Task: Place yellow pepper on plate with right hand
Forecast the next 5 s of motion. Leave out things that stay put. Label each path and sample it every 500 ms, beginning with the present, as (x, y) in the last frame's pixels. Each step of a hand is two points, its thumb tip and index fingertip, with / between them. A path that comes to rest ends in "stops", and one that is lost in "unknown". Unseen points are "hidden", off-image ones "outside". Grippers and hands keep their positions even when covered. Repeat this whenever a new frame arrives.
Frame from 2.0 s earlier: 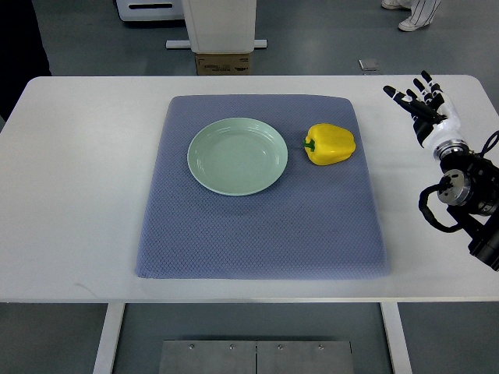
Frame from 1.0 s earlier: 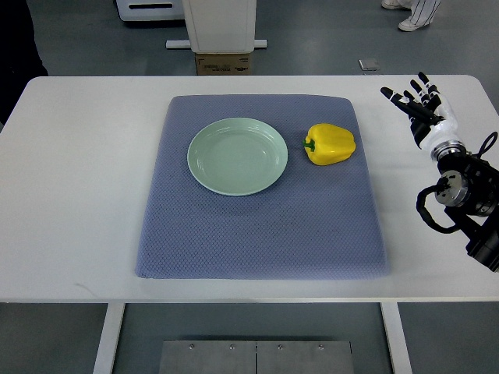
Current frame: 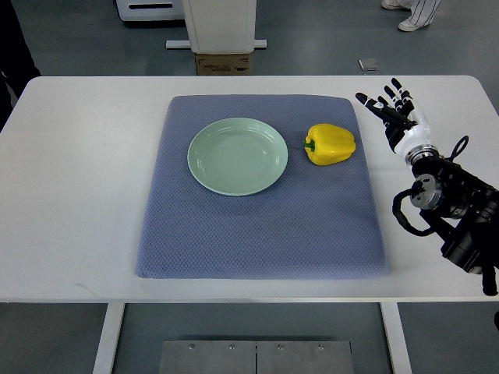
right robot hand: (356, 95)/(393, 79) (377, 77)/(414, 67) (357, 88)/(394, 68) (329, 97)/(358, 54) (306, 113)/(323, 50) (306, 141)/(304, 72) (305, 159)/(290, 89) (309, 161)/(289, 96) (315, 164)/(296, 104) (321, 166)/(300, 107) (318, 162)/(302, 119)

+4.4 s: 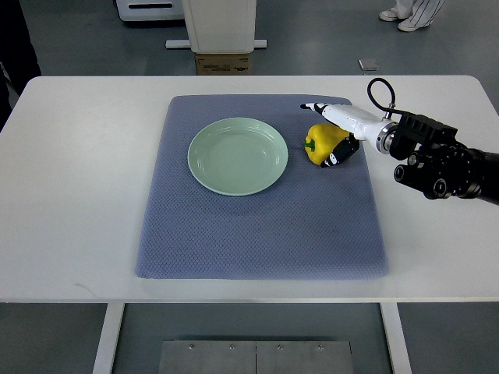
yellow bell pepper: (330, 144) (329, 142) (329, 139) (329, 135) (318, 114) (278, 111) (264, 123) (249, 136) (252, 139) (251, 145) (252, 149)
right robot hand: (321, 166)/(300, 106) (318, 162)/(302, 118) (317, 158)/(304, 124) (316, 155)/(305, 120) (305, 136)/(293, 100) (266, 135)/(251, 96) (252, 147)/(237, 109) (238, 159)/(224, 121) (239, 160)/(227, 124) (247, 165)/(233, 105) (241, 141)/(243, 72)

